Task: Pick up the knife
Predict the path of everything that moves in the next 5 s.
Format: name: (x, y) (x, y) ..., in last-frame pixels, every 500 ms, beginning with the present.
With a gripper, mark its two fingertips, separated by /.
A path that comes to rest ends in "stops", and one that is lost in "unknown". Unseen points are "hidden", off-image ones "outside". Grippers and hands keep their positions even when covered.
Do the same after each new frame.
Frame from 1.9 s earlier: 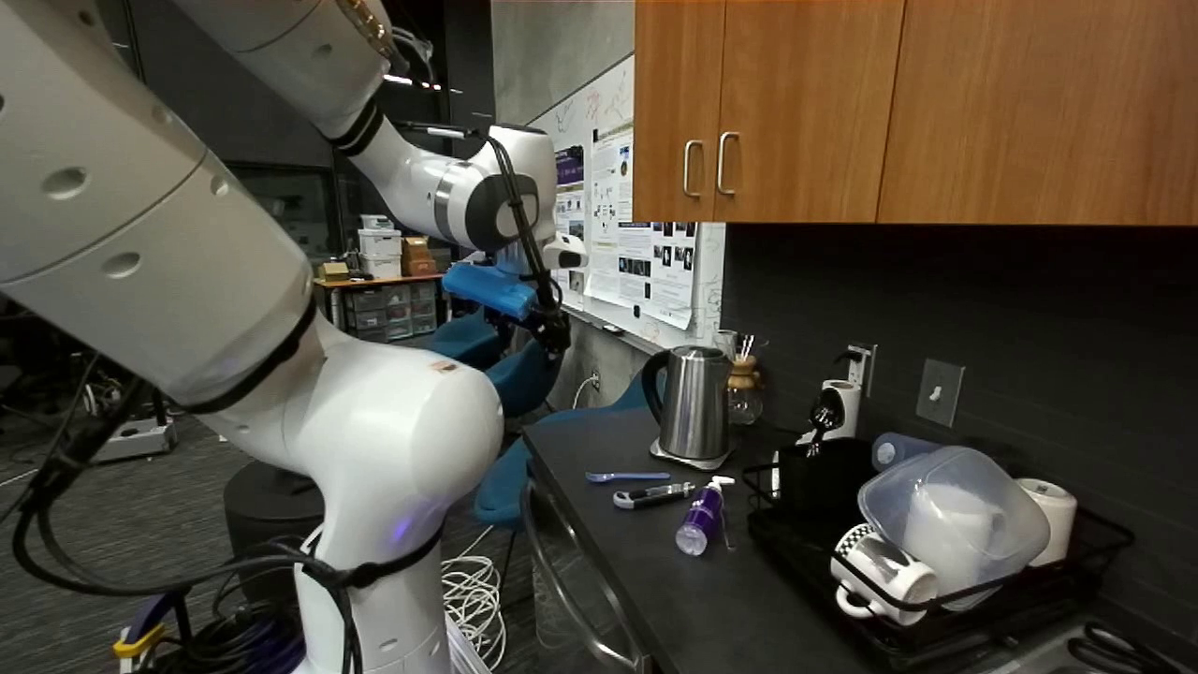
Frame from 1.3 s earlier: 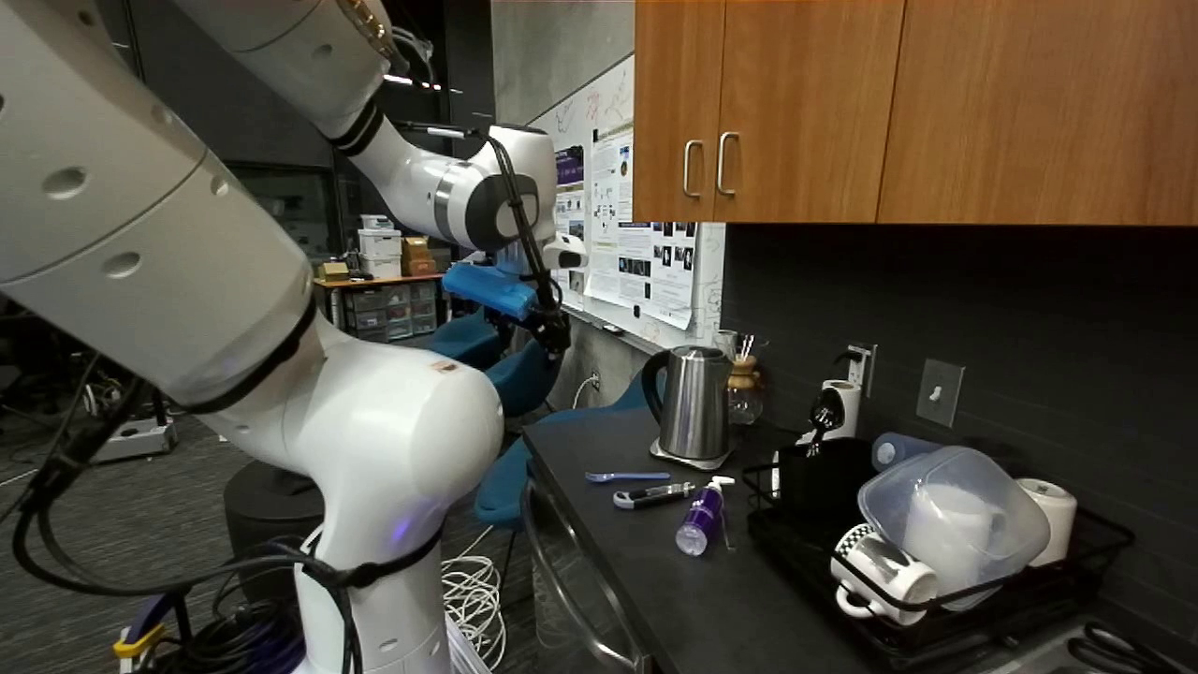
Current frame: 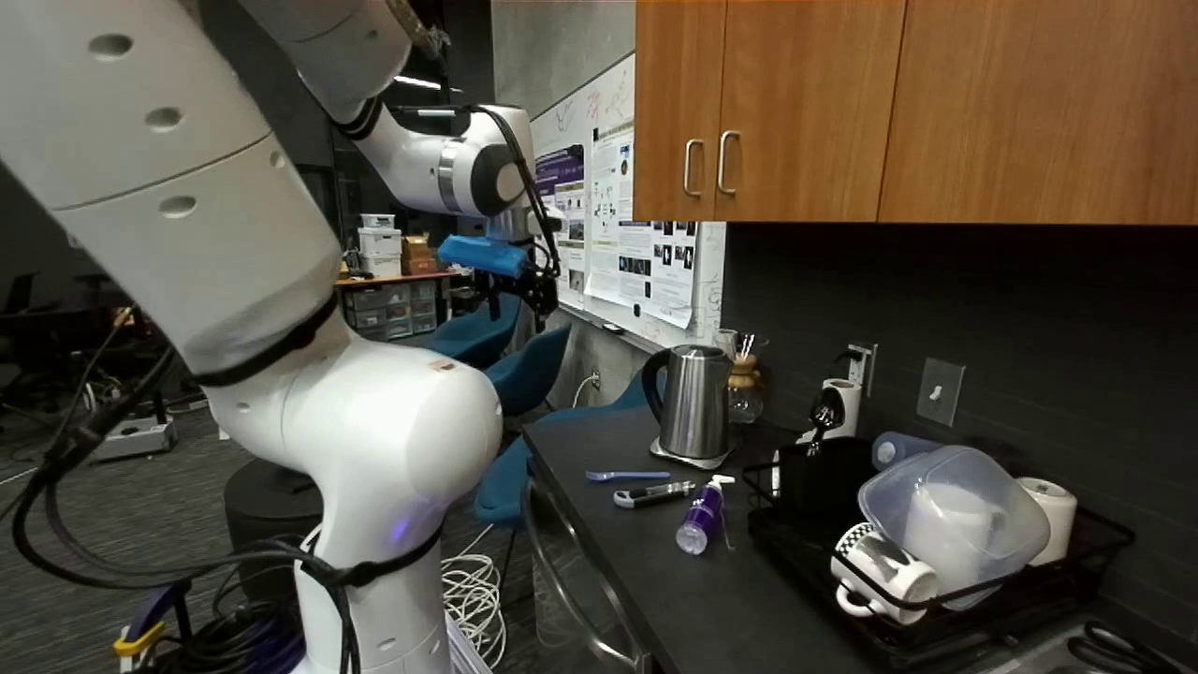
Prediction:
gripper: (540, 331)/(499, 320) (514, 412)/(482, 394) (512, 414)/(486, 393) (525, 428)/(500, 409) (543, 441)/(519, 423) (540, 459)/(519, 440) (543, 469)/(522, 450) (547, 478)/(527, 458) (575, 485)/(555, 466) (578, 477)/(569, 469) (587, 487)/(587, 486)

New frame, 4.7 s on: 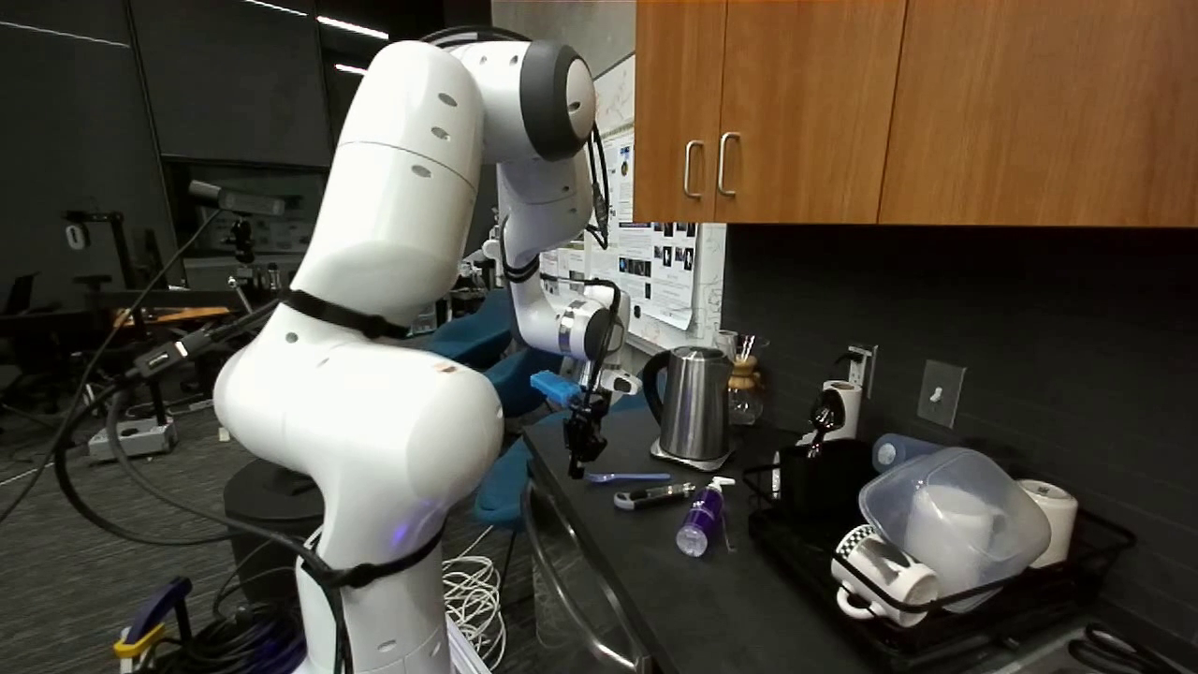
black and silver utensil: (655, 494) (655, 494) (655, 494) (655, 494) (657, 496) (657, 496) (653, 495) (652, 495) (677, 506) (698, 517) (700, 518)
gripper: (577, 477)/(574, 474) (602, 494)/(601, 494) (610, 487)/(610, 487) (606, 483)/(606, 483) (622, 493)/(619, 492) (623, 494)/(616, 490) (617, 496)/(614, 495) (630, 499)/(630, 499) (661, 510)/(661, 509) (684, 520)/(684, 520) (685, 521)/(685, 520)

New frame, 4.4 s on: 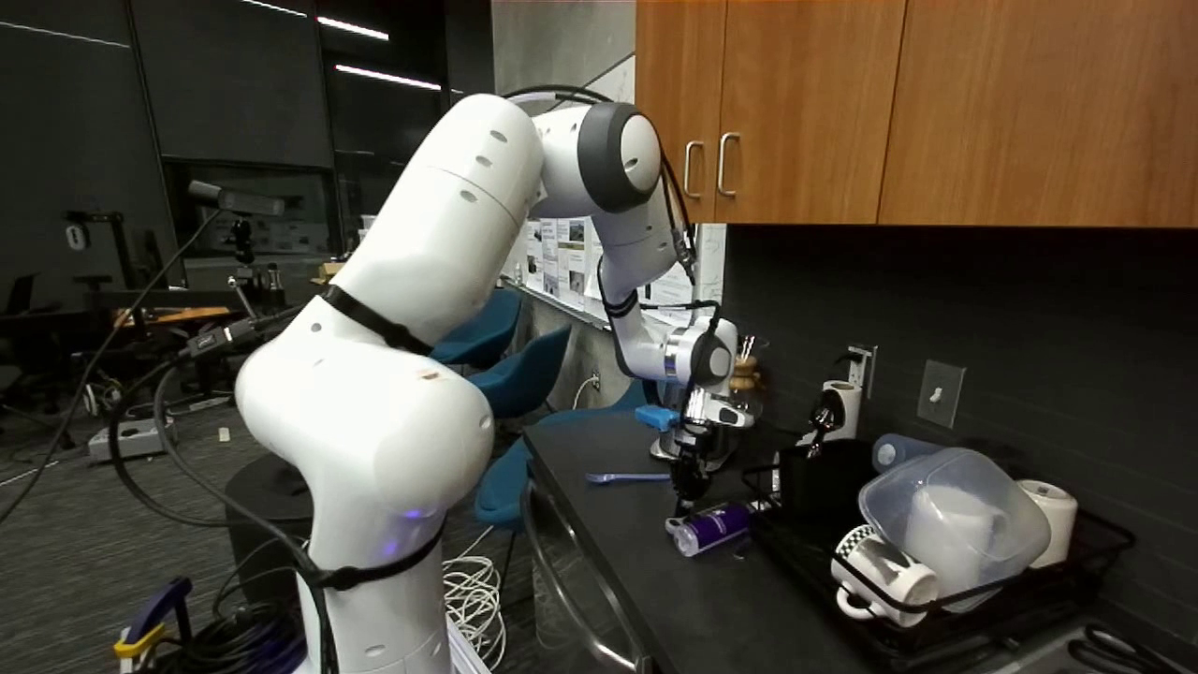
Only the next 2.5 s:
gripper: (681, 518)/(681, 518) (686, 521)/(685, 521) (685, 517)/(685, 517) (676, 496)/(676, 495) (650, 486)/(649, 486) (620, 483)/(620, 482)

